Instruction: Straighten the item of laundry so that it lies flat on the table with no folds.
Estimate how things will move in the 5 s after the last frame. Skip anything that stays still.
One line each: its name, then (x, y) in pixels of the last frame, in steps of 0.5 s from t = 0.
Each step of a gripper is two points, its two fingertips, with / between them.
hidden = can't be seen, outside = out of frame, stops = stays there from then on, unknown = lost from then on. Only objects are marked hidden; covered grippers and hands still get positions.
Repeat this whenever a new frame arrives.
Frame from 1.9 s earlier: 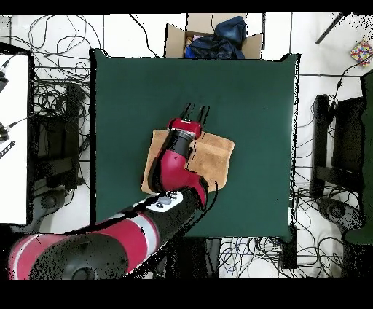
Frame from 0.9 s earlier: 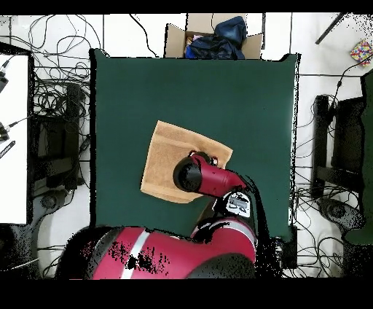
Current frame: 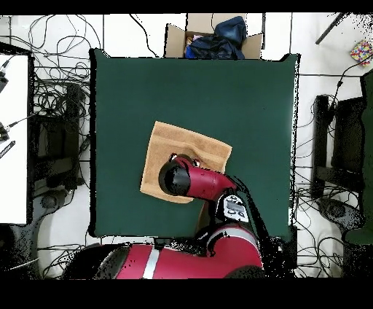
orange towel: (184, 164) (184, 163) (184, 162) (184, 154) (184, 153) (183, 151) (182, 143) (181, 132) (178, 125) (176, 118) (174, 113)
gripper: (182, 157)/(192, 159) (179, 160)/(188, 162) (179, 157)/(189, 157) (178, 147)/(187, 147) (178, 146)/(187, 145) (178, 144)/(187, 144) (178, 135)/(187, 136) (176, 123)/(186, 126) (174, 117)/(183, 120) (172, 110)/(181, 114) (171, 102)/(179, 107)

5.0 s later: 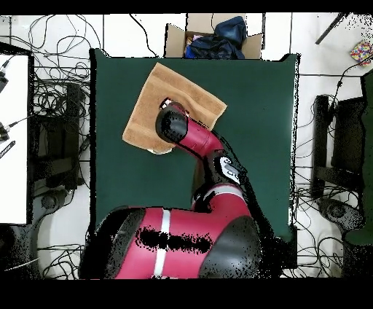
orange towel: (174, 113) (164, 109) (128, 127) stops
gripper: (171, 101)/(179, 107) (155, 102)/(163, 107) (118, 123)/(128, 126) (121, 125)/(130, 127) (123, 133)/(132, 136) (135, 132)/(145, 136) (156, 118)/(165, 122) (172, 120)/(181, 124) (177, 117)/(185, 121) (176, 116)/(184, 120) (178, 117)/(178, 117)

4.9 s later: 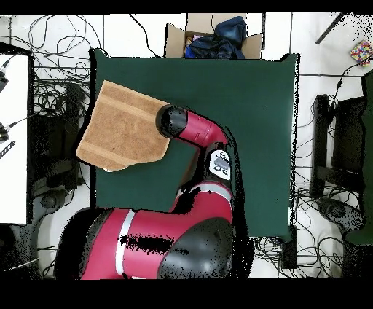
orange towel: (128, 127) (128, 127) (127, 127) (126, 127) (126, 127) (127, 127) (130, 126) (139, 122) (148, 118) stops
gripper: (178, 117)/(178, 117) (178, 117)/(178, 117) (177, 116)/(181, 118) (170, 117)/(180, 120) (159, 120)/(169, 122) (158, 119)/(168, 121) (162, 117)/(162, 117) (168, 114)/(168, 114) (182, 108)/(186, 109) (183, 111)/(192, 115) (184, 111)/(193, 115)

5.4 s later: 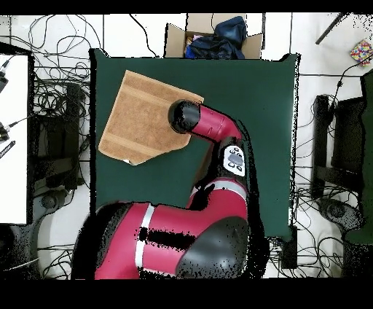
orange towel: (150, 117) (153, 117) (154, 117) (154, 117) (154, 117) (156, 117) (162, 117) (176, 118) (191, 122) (196, 124) (199, 127)
gripper: (184, 110)/(193, 114) (190, 109)/(190, 109) (190, 109)/(190, 109) (190, 109)/(190, 109) (190, 108)/(190, 108) (192, 109)/(192, 109) (201, 111)/(201, 111) (219, 119)/(219, 119) (232, 127)/(232, 127) (234, 131)/(234, 131) (235, 139)/(235, 139)

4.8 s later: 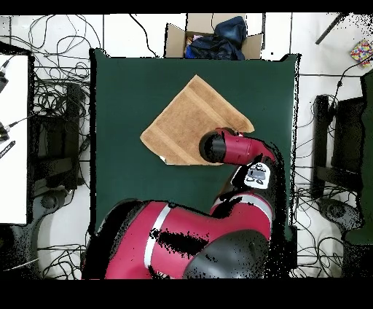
orange towel: (198, 125) (202, 131) (209, 136) (216, 143) (221, 148) (222, 150) (221, 151) (221, 151) (221, 151) (219, 151) (219, 150)
gripper: (234, 133)/(234, 133) (237, 142)/(237, 142) (244, 149)/(244, 149) (251, 156)/(251, 156) (255, 163)/(255, 163) (255, 165)/(265, 166) (242, 170)/(251, 171) (212, 171)/(222, 172) (183, 157)/(193, 159) (170, 151)/(179, 152) (170, 149)/(180, 150)

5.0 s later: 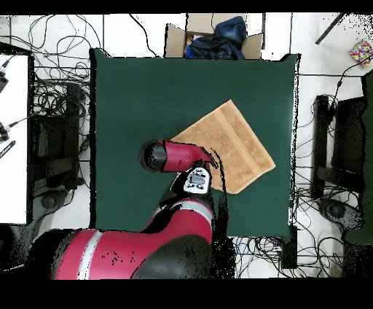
orange towel: (219, 150) (219, 150) (213, 147) (203, 141) (201, 139) (201, 141) (201, 141) (201, 141) (201, 141) (201, 140) (204, 139)
gripper: (170, 148)/(180, 150) (170, 148)/(180, 148) (167, 137)/(177, 136) (151, 113)/(161, 113) (152, 112)/(162, 113) (148, 148)/(157, 150) (163, 125)/(173, 127) (170, 111)/(180, 113) (171, 129)/(180, 130) (174, 126)/(183, 128) (186, 121)/(195, 123)

